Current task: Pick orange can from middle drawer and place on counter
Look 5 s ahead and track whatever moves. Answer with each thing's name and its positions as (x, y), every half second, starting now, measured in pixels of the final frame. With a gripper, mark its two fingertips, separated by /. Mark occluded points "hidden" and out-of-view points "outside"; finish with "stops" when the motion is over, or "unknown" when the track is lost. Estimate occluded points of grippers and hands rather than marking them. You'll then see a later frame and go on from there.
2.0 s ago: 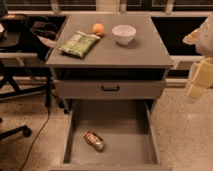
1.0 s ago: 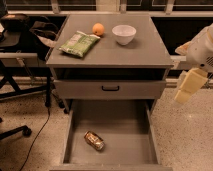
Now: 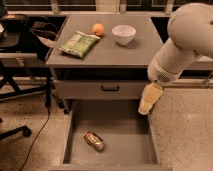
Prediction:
robot gripper: (142, 113)/(149, 69) (143, 113)/(150, 69) (134, 115)/(148, 72) (125, 118)/(144, 76) (120, 120)/(140, 80) (115, 123)/(136, 84) (111, 129)/(133, 90) (108, 136)/(128, 98) (104, 140)/(123, 104) (103, 141)/(123, 105) (100, 142)/(122, 109)

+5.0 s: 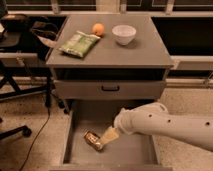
robot gripper: (100, 142)/(122, 109) (96, 145)/(119, 114) (94, 146)/(117, 118) (95, 143)/(119, 117) (94, 141)/(118, 116) (93, 143)/(116, 117) (91, 147)/(111, 119) (90, 150)/(108, 121) (91, 148)/(108, 120) stops

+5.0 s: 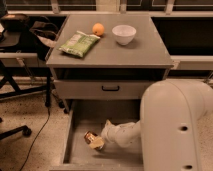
orange can: (94, 141) (94, 141) (95, 138) (95, 136) (95, 136) (95, 136) (94, 134) (92, 133) (94, 131) (96, 128) (99, 122)
robot gripper: (90, 147)/(108, 120) (89, 149)/(108, 124) (90, 145)/(104, 127) (92, 141)/(101, 130) (92, 141)/(101, 129) (91, 141)/(100, 129) (91, 140)/(100, 128) (89, 140)/(98, 128) (91, 138)/(100, 126) (93, 135)/(102, 123) (96, 130)/(106, 117)

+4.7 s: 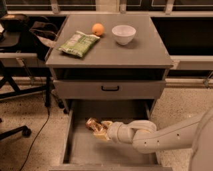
orange can: (96, 127) (101, 119) (105, 112) (108, 104) (106, 100) (105, 95) (102, 84) (101, 68) (101, 53) (102, 50) (108, 42)
robot gripper: (94, 134)/(103, 122) (97, 127)/(108, 115) (101, 120)/(113, 107) (103, 114)/(116, 100) (101, 111)/(115, 95) (99, 106)/(114, 90) (97, 96)/(112, 79) (96, 81)/(112, 62) (97, 66)/(112, 47) (98, 63)/(113, 44) (103, 55)/(119, 36)

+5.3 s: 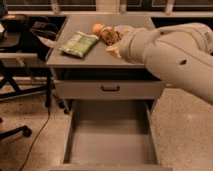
orange can: (111, 37) (109, 37) (108, 37) (108, 37) (110, 38) (112, 35) (113, 35) (112, 38) (111, 40) stops
robot gripper: (107, 49)/(123, 31) (106, 49)/(122, 30) (106, 48)/(120, 29) (106, 48)/(120, 28) (109, 47)/(121, 28) (110, 44)/(122, 26) (111, 43)/(122, 26) (110, 45)/(120, 28) (109, 47)/(119, 31) stops

